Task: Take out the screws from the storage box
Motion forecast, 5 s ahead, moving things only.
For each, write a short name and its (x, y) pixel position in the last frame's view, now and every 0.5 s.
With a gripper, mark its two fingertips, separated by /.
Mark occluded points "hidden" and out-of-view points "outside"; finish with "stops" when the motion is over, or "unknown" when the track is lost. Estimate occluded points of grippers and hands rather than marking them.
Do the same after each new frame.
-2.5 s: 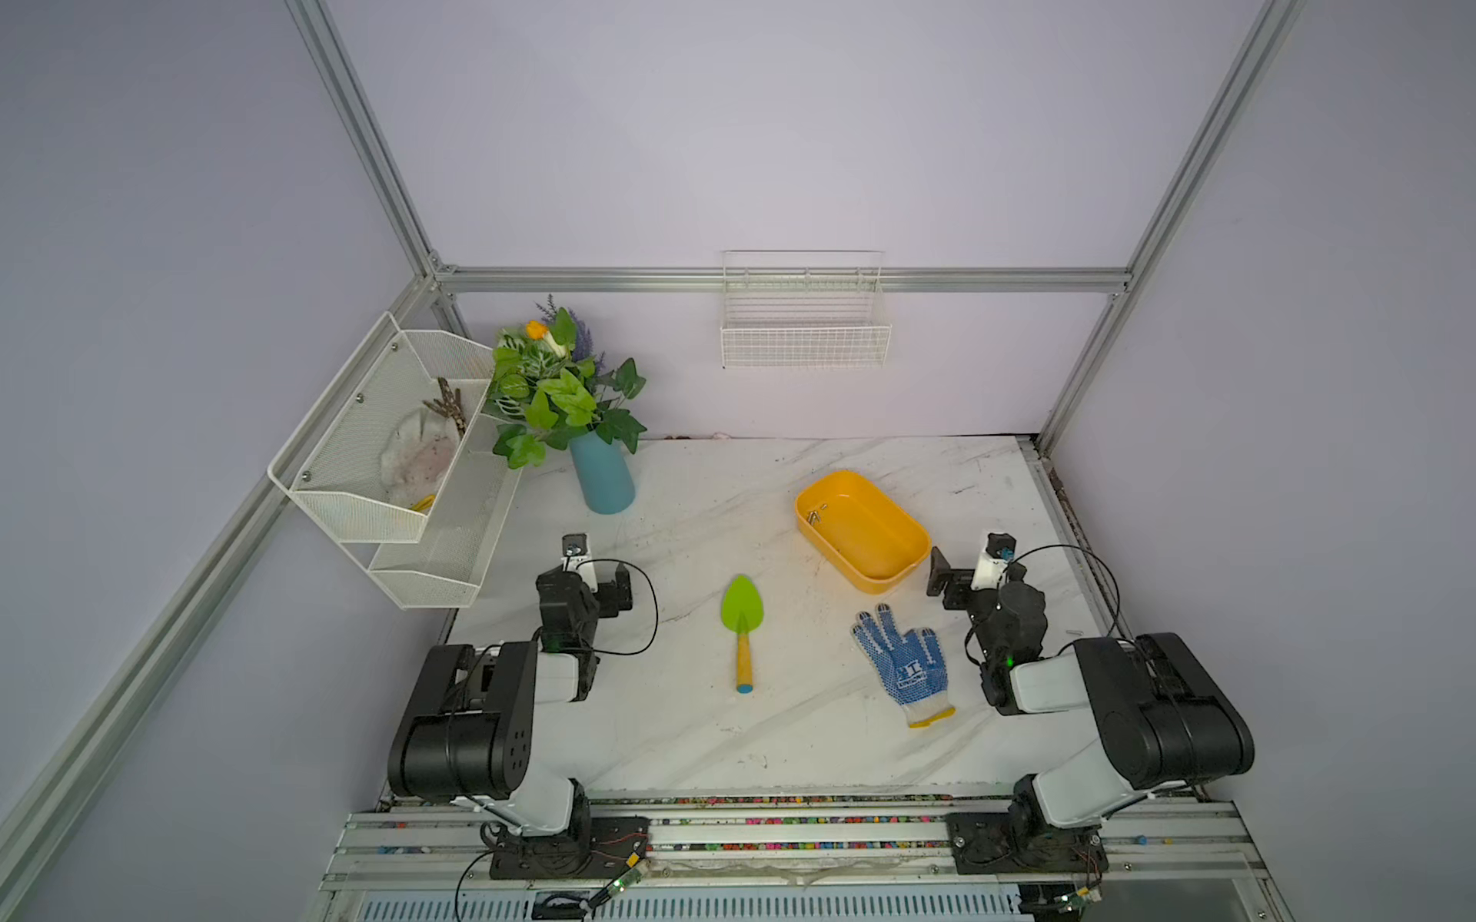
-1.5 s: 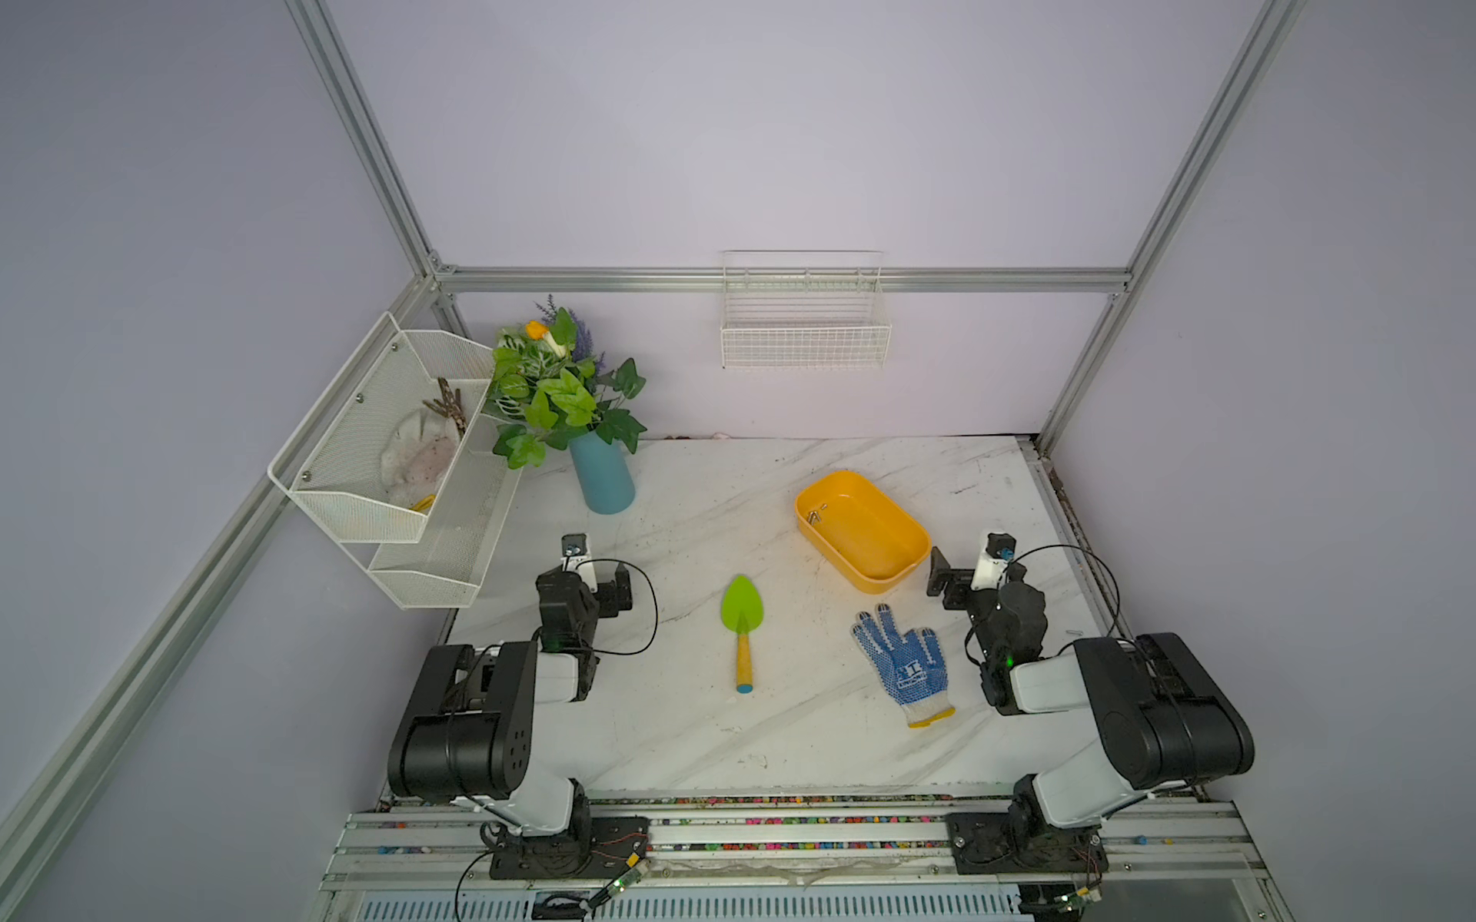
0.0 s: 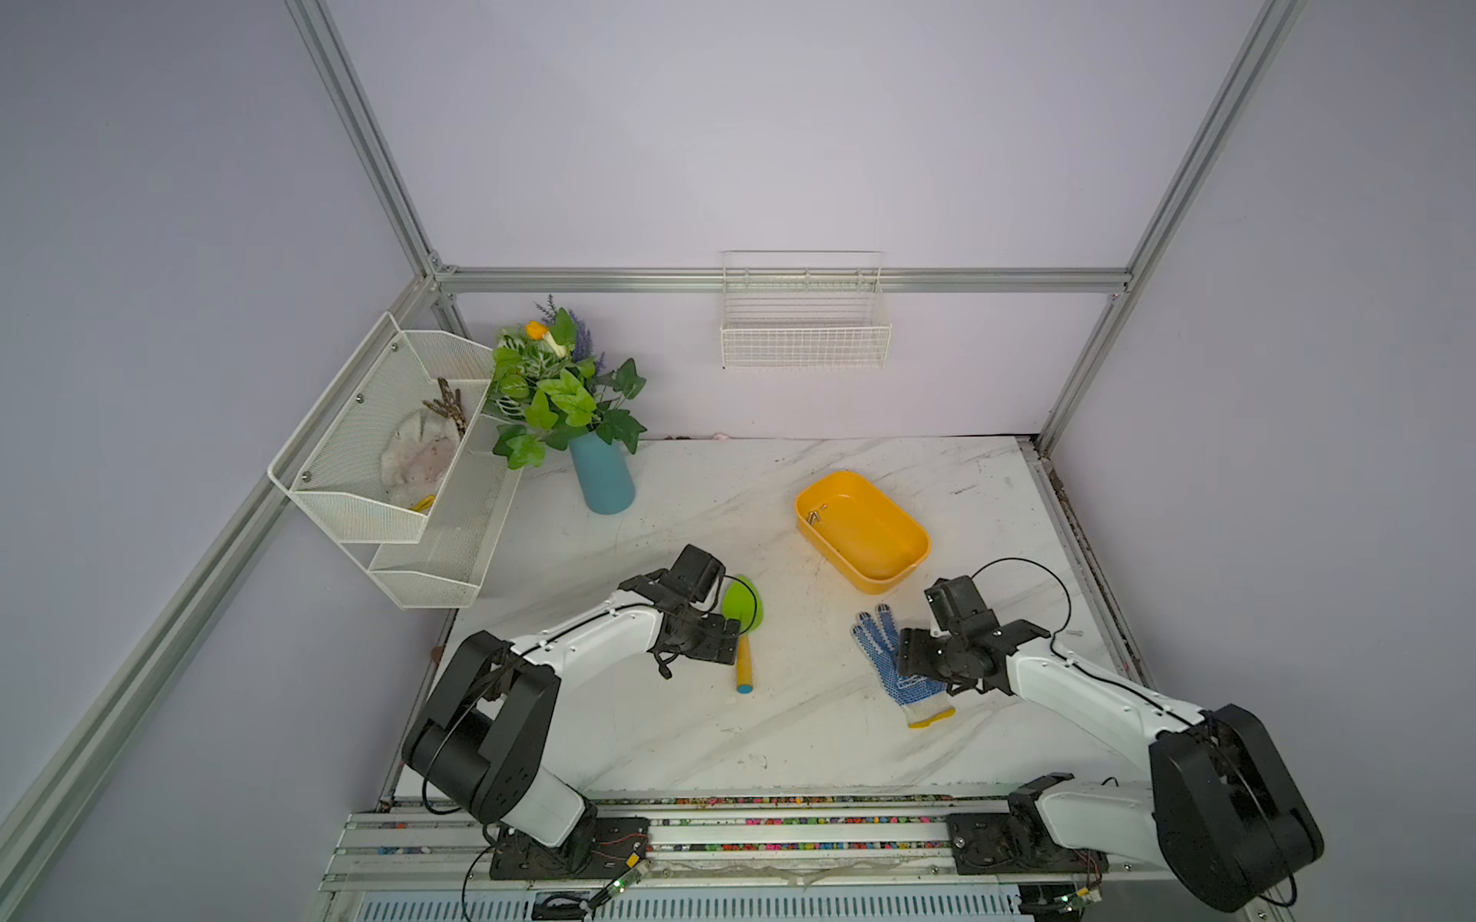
blue work glove: (906, 666) (920, 646) (958, 605) (986, 573) (988, 557) (996, 544) stops
green trowel with yellow handle: (743, 627) (746, 627) (743, 627) (730, 623) (715, 613) (703, 606) (702, 607) (690, 606) (652, 590) (601, 572) (597, 572)
robot's left gripper: (678, 641)/(732, 648) (703, 636)/(756, 646) (709, 653)/(748, 660) (699, 636)/(717, 637) (639, 604)/(653, 601) (682, 608)/(706, 609) (672, 633)/(699, 637) (665, 650)/(688, 654) (637, 635)/(650, 635) (585, 618)/(604, 617) (600, 577)/(627, 577)
robot's right gripper: (898, 655)/(938, 663) (920, 656)/(922, 656) (964, 605)/(966, 605) (1005, 539)/(1007, 541) (992, 528)/(994, 529) (998, 530)/(1000, 531) (1016, 519)/(1018, 520) (1011, 522)/(1022, 527) (998, 497)/(1020, 508) (949, 510)/(972, 521) (937, 510)/(960, 521)

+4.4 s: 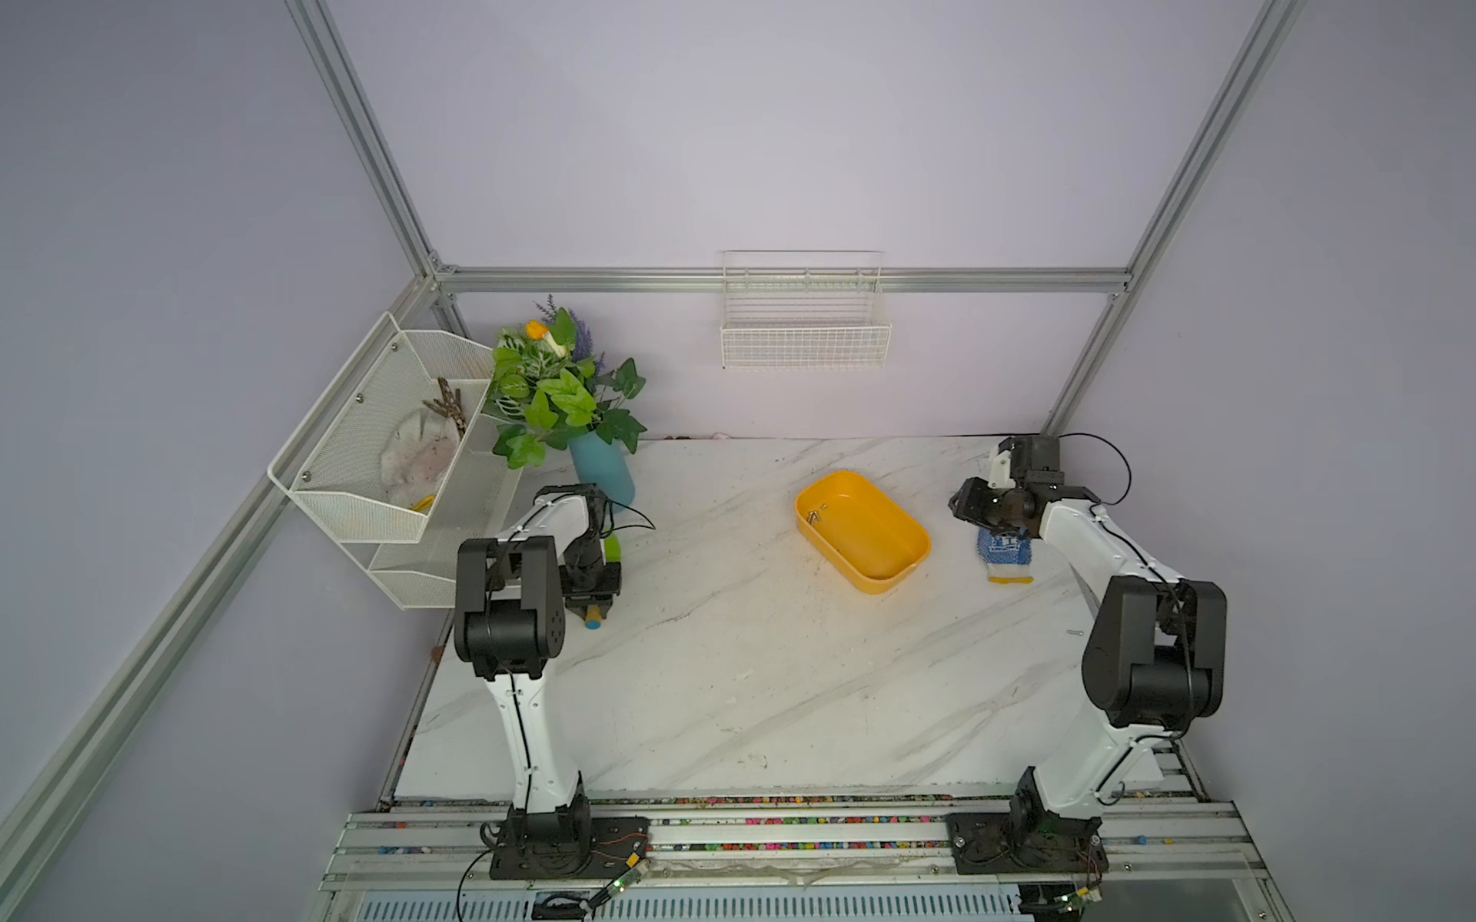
yellow storage box: (863, 530) (863, 530) (863, 530) (863, 530) (863, 530) (862, 536) (861, 543) (838, 566) (808, 589) (796, 603) (793, 620)
small metal screw: (814, 519) (814, 519) (814, 519) hidden hidden hidden (821, 558) (800, 570) (794, 587) (813, 601) (815, 614)
small metal screw: (814, 519) (814, 519) (814, 519) hidden hidden hidden (826, 567) (804, 580) (800, 599) (820, 613) (817, 625)
cluster of small metal screws: (812, 516) (812, 516) (812, 516) hidden hidden hidden (816, 542) (797, 555) (785, 576) (803, 591) (810, 600)
robot's left gripper: (588, 618)/(605, 617) (583, 587)/(611, 587) (740, 547)/(764, 538) (800, 535)/(819, 519) (806, 528)/(821, 515) (807, 538)/(819, 528) (814, 535)/(816, 534) (789, 553)/(792, 553) (755, 556)/(758, 555) (746, 574)/(749, 574) (740, 601)/(743, 600)
robot's right gripper: (952, 501)/(973, 511) (943, 510)/(965, 521) (926, 506)/(949, 516) (924, 493)/(947, 503) (921, 496)/(943, 506) (921, 496)/(942, 506) (919, 496)/(941, 506) (912, 505)/(932, 516) (872, 518)/(893, 525) (840, 544)/(861, 548) (817, 578)/(839, 577)

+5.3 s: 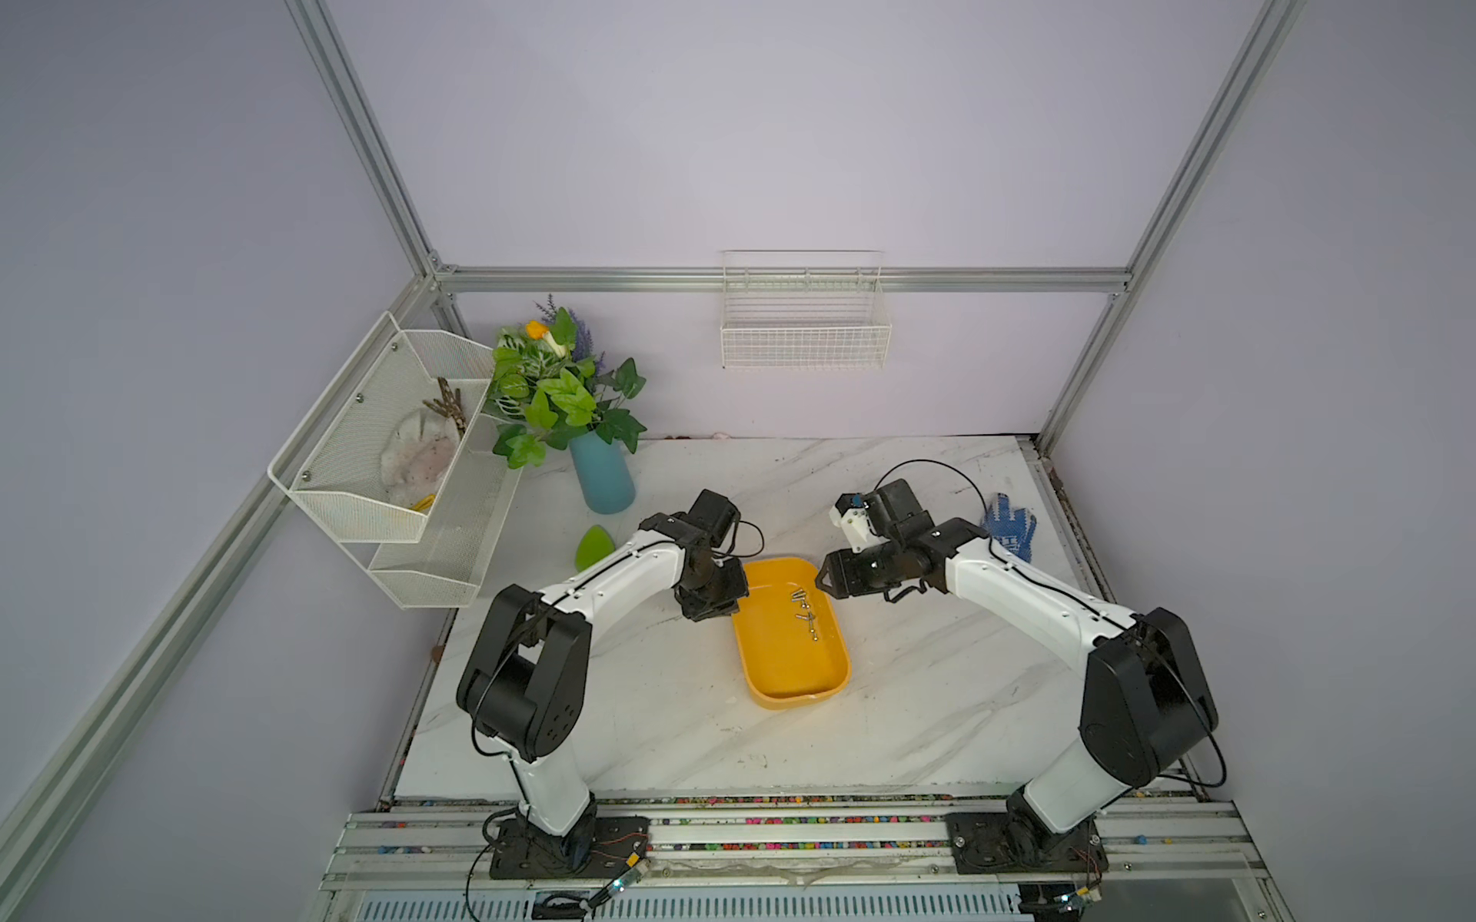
robot's left gripper: (733, 610)/(736, 609) (731, 620)/(737, 617) (721, 613)/(736, 606) (695, 598)/(710, 590) stops
robot's right gripper: (815, 584)/(839, 582) (789, 611)/(811, 603) (794, 617)/(813, 608) (793, 625)/(808, 614) (791, 628)/(806, 615) (792, 631)/(810, 615) (800, 637)/(813, 626) (793, 621)/(812, 605) (791, 625)/(810, 607) (788, 631)/(810, 611) (801, 641)/(819, 625)

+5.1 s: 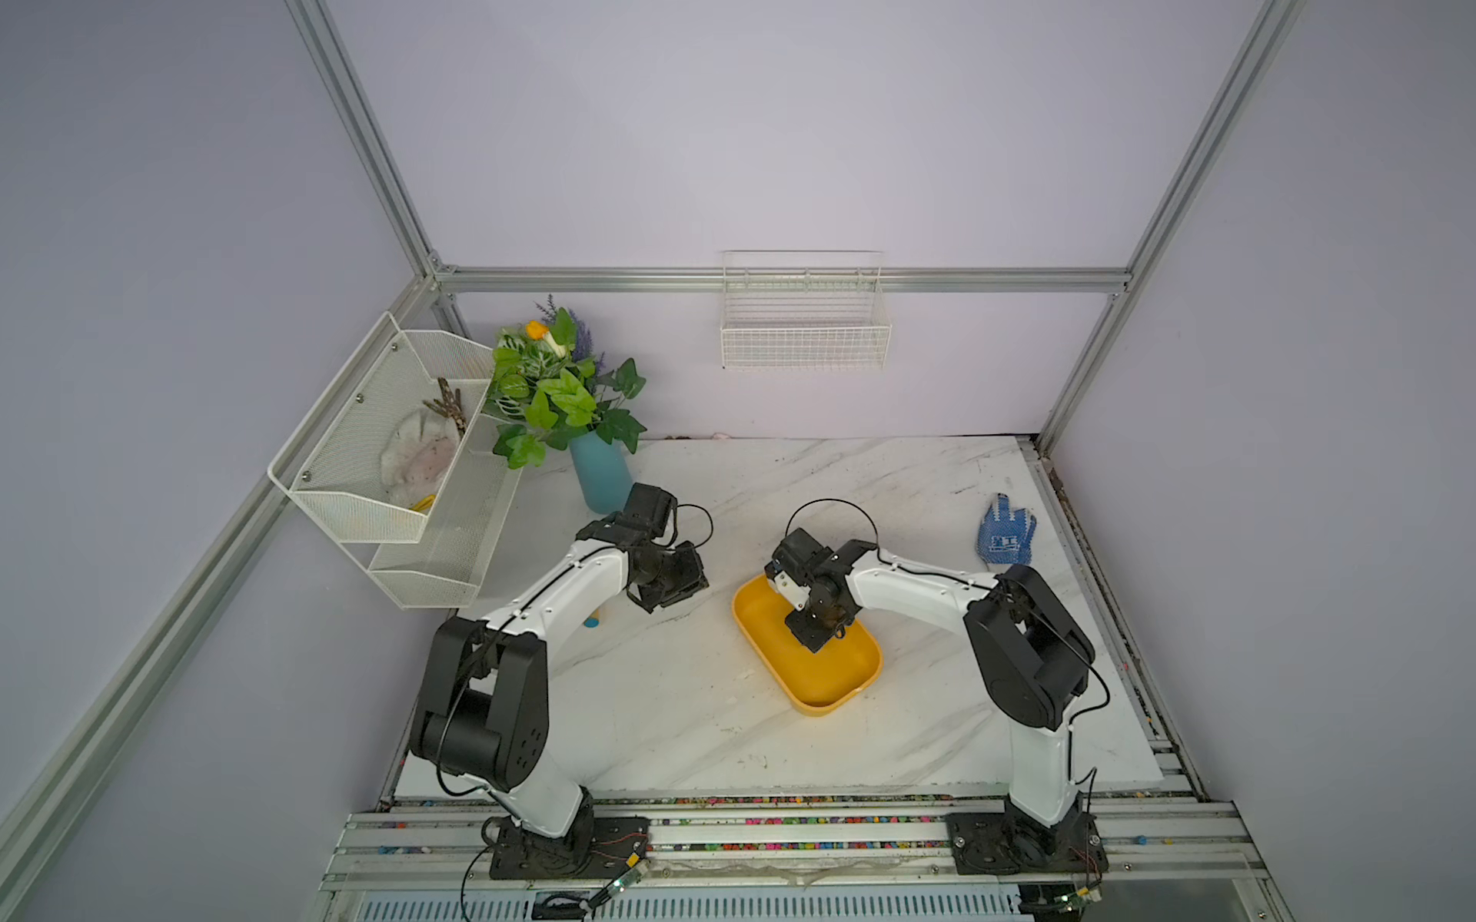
robot's right gripper: (802, 642)/(819, 626) (810, 642)/(819, 634) (813, 638)/(815, 637) (813, 637)/(815, 636) (823, 591)/(825, 589) (879, 565)/(881, 564) (898, 601)/(900, 601) (899, 606)/(902, 606) (894, 598)/(912, 594) (813, 585)/(829, 578) (807, 620)/(824, 612)

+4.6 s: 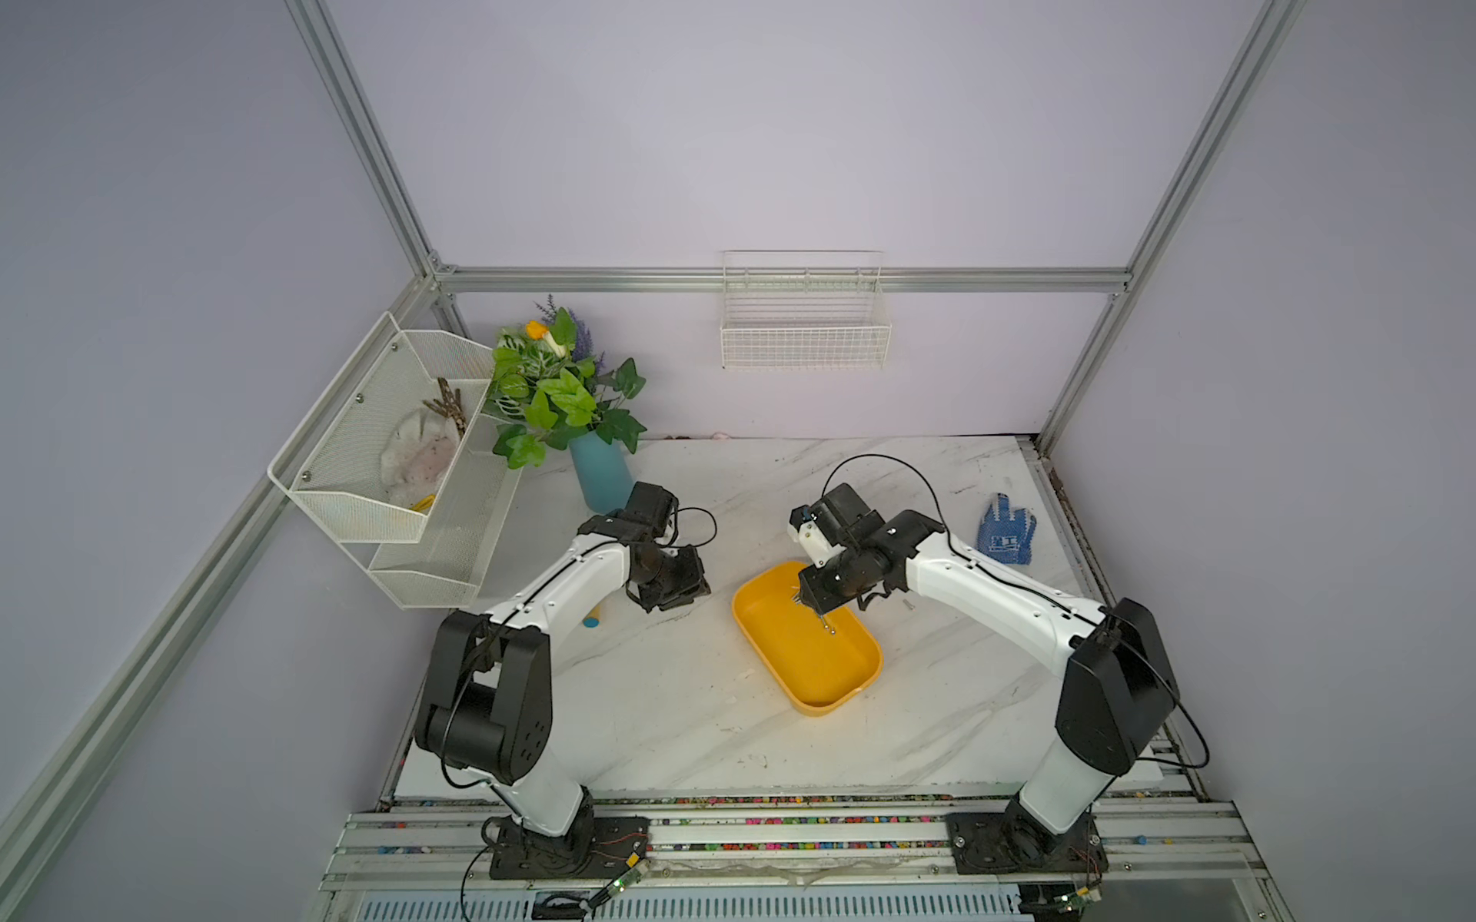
small metal screw: (828, 625) hidden hidden hidden hidden hidden hidden hidden hidden hidden (904, 615)
robot's right gripper: (803, 598)/(819, 591) (810, 623)/(828, 614) (810, 633)/(831, 621) (809, 632)/(827, 622) (810, 631)/(820, 626) (813, 629)/(815, 627) (819, 600)/(821, 599) (889, 580)/(891, 579) (896, 610)/(898, 610) (894, 616)/(903, 613) (881, 587)/(895, 584)

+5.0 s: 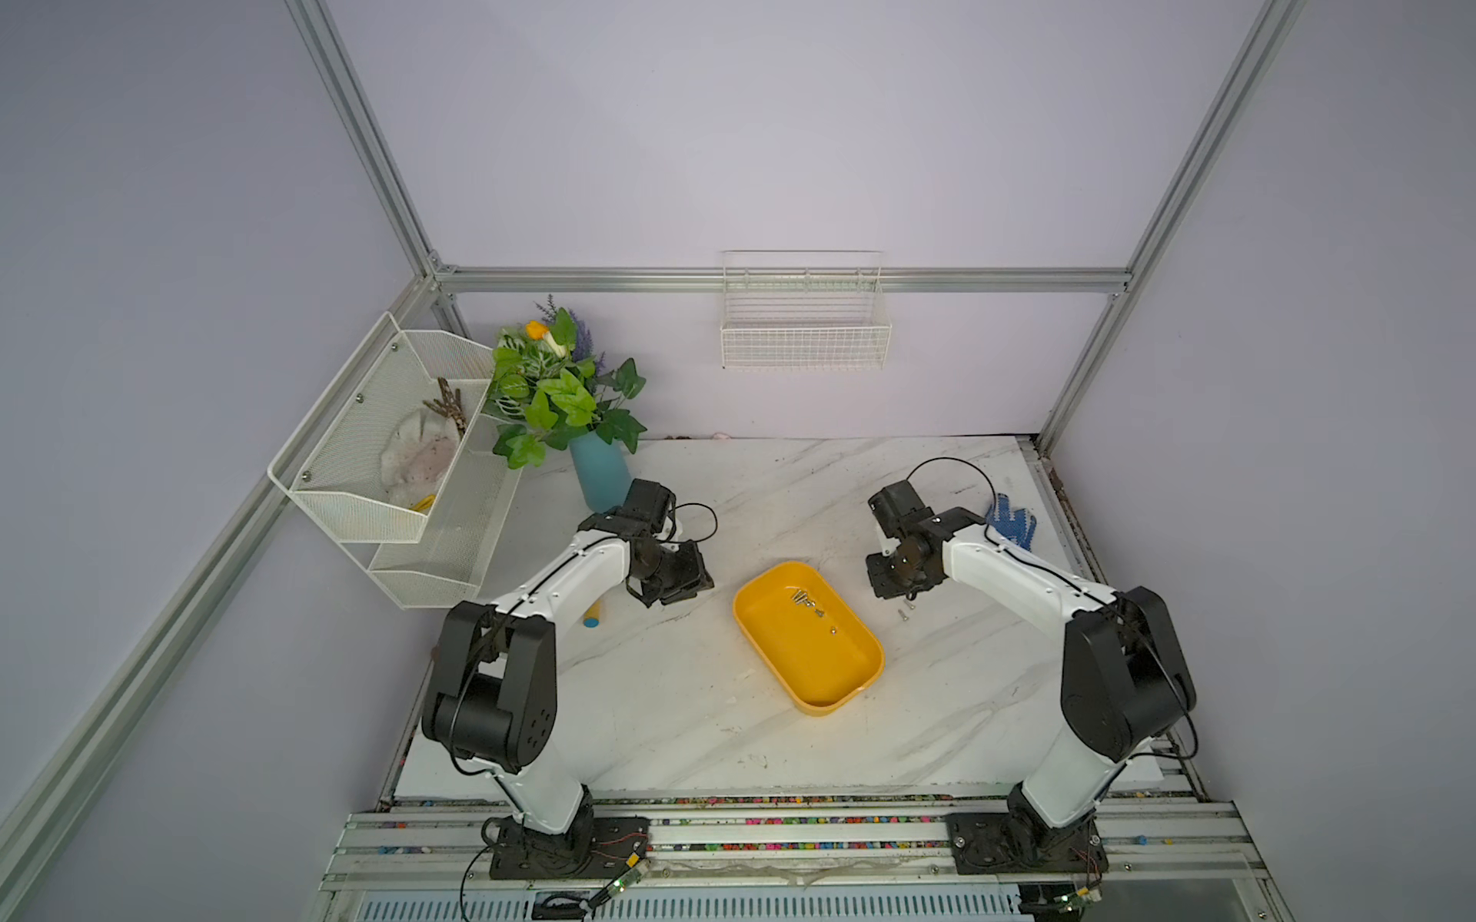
robot's right gripper: (881, 587)/(895, 584) (810, 605)/(826, 598) (807, 625)/(825, 616) (817, 629)/(838, 618) (818, 636)/(838, 627) (815, 634)/(834, 626) (811, 632)/(828, 625) stops

